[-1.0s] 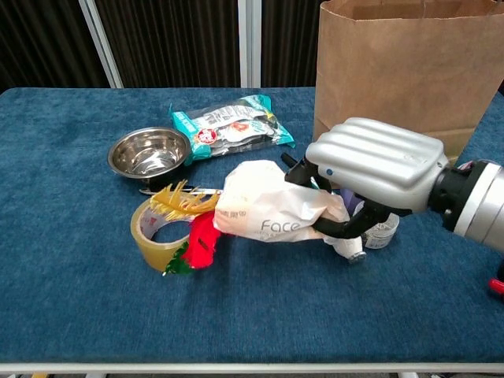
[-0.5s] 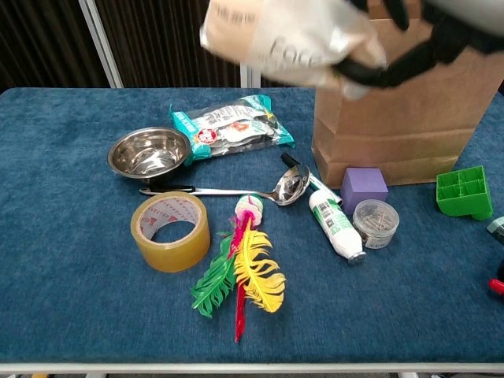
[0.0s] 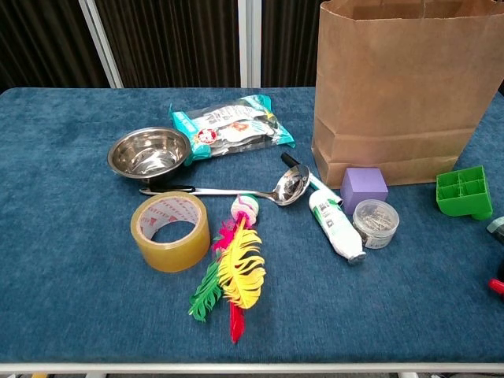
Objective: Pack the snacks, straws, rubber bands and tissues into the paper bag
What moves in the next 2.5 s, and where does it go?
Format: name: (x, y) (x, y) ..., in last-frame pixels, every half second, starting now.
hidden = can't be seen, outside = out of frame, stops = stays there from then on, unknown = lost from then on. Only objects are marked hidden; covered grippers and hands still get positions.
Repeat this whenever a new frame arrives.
white tissue pack: hidden hidden hidden (417, 17) (409, 28) (409, 28)

